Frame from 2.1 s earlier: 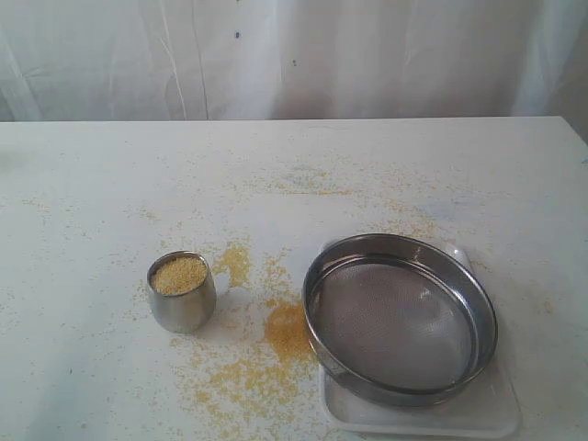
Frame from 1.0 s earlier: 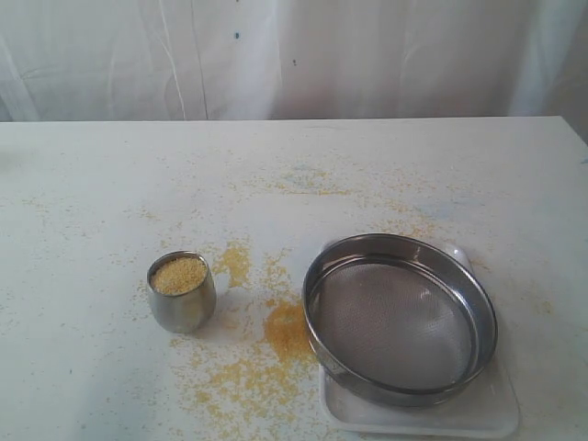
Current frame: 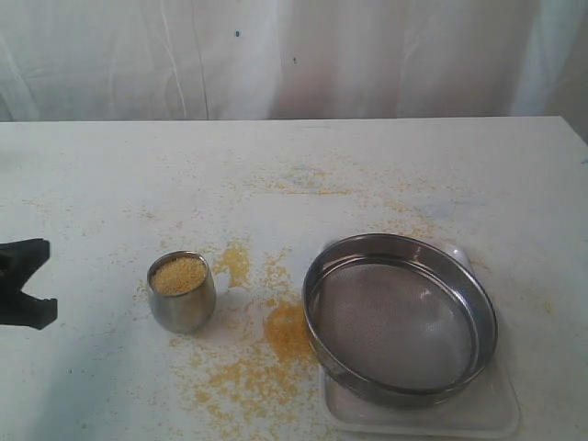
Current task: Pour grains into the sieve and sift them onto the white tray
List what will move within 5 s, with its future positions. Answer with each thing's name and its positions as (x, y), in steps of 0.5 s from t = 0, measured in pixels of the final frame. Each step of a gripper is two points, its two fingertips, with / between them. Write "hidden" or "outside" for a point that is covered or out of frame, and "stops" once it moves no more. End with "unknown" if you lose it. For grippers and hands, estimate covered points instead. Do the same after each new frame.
small steel cup: (182, 291) (182, 291) (182, 291) (182, 291) (182, 291) (182, 291) (182, 291) (182, 290) (184, 286) (185, 282) (186, 274)
yellow and white grains: (179, 277) (179, 277) (179, 277) (179, 277) (179, 277) (179, 277) (179, 277) (180, 276) (181, 273) (182, 269) (183, 262)
robot's left gripper: (38, 239)/(42, 240) (155, 276)/(157, 279) (140, 241)/(181, 306) (134, 213)/(179, 280) (168, 230)/(202, 289) (190, 237)/(220, 295) (192, 267)/(220, 323) (195, 270)/(223, 326) (194, 267)/(225, 322) (197, 271)/(221, 316) (197, 263)/(221, 308)

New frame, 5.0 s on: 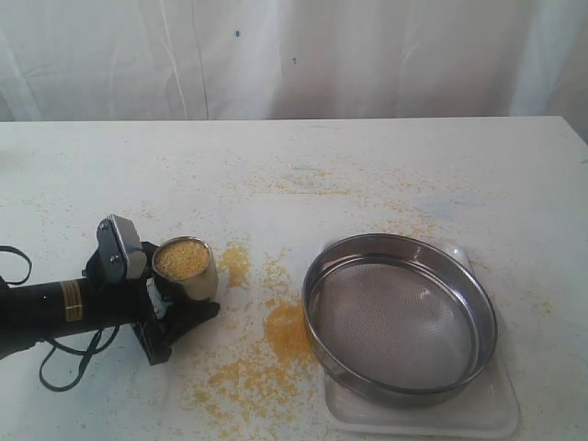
small steel cup: (186, 274) (180, 248) (235, 204) (305, 183) (366, 195) (382, 230) stops
yellow and white grains: (183, 262) (177, 235) (231, 190) (303, 170) (369, 184) (401, 234) (398, 239) (399, 251) (398, 275) (396, 304) (395, 326)
robot's left gripper: (197, 263)/(221, 308) (192, 237)/(218, 280) (247, 195)/(279, 243) (343, 149)/(390, 199) (352, 177)/(390, 234) (377, 197)/(389, 269) (374, 199)/(382, 271) (375, 193)/(375, 265) (381, 182)/(372, 252) (386, 189)/(363, 254) (401, 179)/(365, 236)

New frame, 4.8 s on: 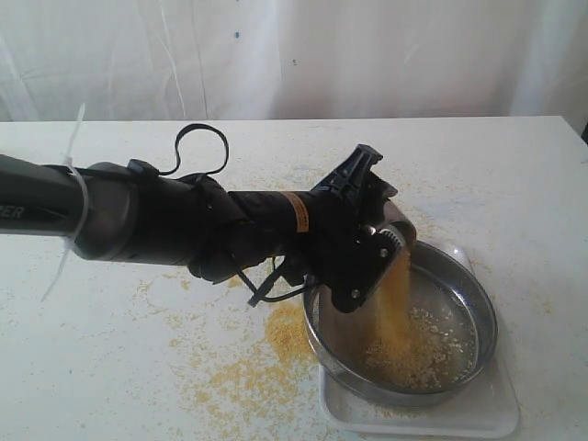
small steel cup: (380, 231) (380, 229) (397, 209) (379, 219) (377, 218) (390, 200) (387, 227) (434, 211) (415, 160) (207, 226) (90, 267)
yellow and white grains: (397, 318) (393, 337) (399, 330) stops
robot's left gripper: (396, 179)/(367, 242) (403, 177)/(363, 231) (427, 158)/(381, 205) (419, 185)/(359, 210) (422, 191)/(360, 212) (446, 165)/(380, 186) (442, 194)/(375, 208) (462, 172)/(415, 227) (409, 120)/(433, 197) (159, 199)/(217, 242) (66, 262)/(130, 295)

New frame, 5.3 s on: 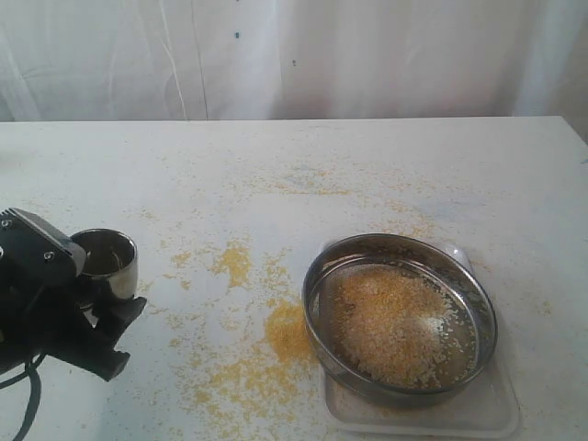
small steel cup: (102, 270) (118, 243) (159, 245) (176, 251) (184, 250) (182, 255) stops
robot's left gripper: (88, 260)/(148, 294) (110, 234)/(170, 259) (165, 231)/(218, 255) (169, 242)/(219, 262) (178, 242)/(227, 264) (175, 248)/(224, 270) (170, 224)/(229, 249) (109, 124)/(178, 145) outside outside outside

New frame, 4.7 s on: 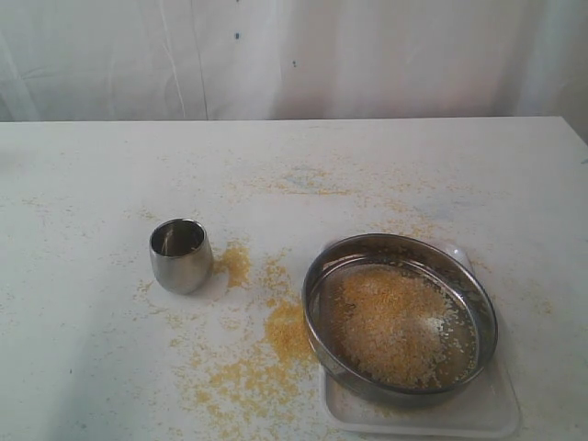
robot's right gripper: outside outside outside outside outside outside outside outside outside (555, 259)/(555, 259) (520, 224)/(528, 224)

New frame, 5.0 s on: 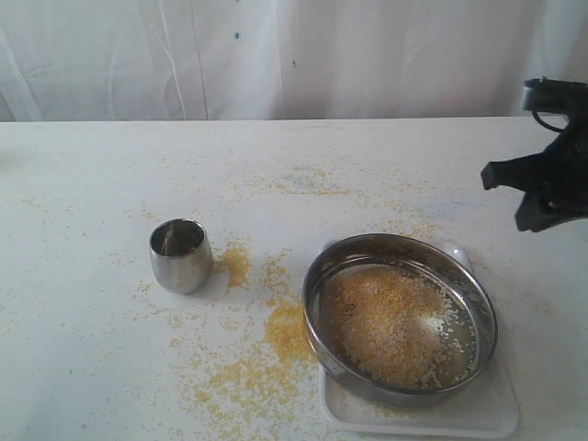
round steel sieve: (400, 319) (400, 319) (403, 313) (406, 307) (410, 300) (420, 305) (422, 303) (416, 309) (416, 296) (416, 299) (417, 302)
yellow and white grains: (396, 326) (396, 326) (398, 321) (400, 316) (402, 311) (410, 314) (411, 313) (406, 315) (406, 303) (408, 306) (410, 309)
robot's right gripper: (520, 224)/(528, 224) (459, 267)/(496, 267) (461, 297)/(498, 298) (474, 303)/(479, 303) (480, 284)/(484, 284) (492, 288)/(496, 288) (493, 295)/(497, 295) (492, 288)/(496, 288) (488, 283)/(492, 283) (486, 286)/(491, 287) (491, 286)/(496, 287)

